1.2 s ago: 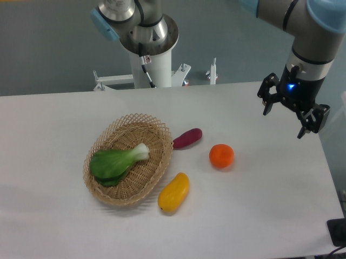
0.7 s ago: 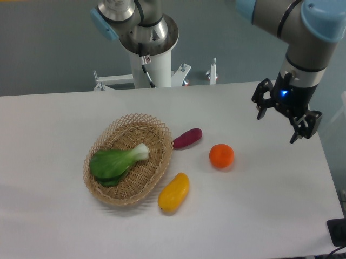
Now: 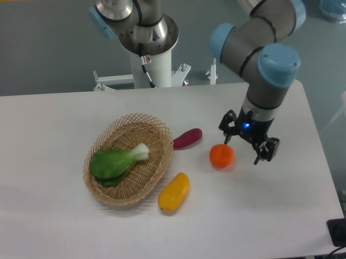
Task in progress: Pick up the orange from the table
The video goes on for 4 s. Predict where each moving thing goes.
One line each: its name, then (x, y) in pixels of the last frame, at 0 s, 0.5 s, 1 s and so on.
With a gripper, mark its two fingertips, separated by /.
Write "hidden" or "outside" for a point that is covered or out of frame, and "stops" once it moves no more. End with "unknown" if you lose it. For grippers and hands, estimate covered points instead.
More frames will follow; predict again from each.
orange: (222, 156) (222, 156) (222, 156) (222, 156) (222, 157) (223, 158) (227, 157) (232, 154) (237, 152)
gripper: (254, 161)/(227, 142) (241, 162)/(219, 143) (231, 161)/(210, 142) (234, 165)/(213, 147) (234, 165)/(214, 146) (231, 163)/(216, 149) (236, 165)/(221, 152) (249, 173)/(228, 160) (249, 156)/(227, 142)

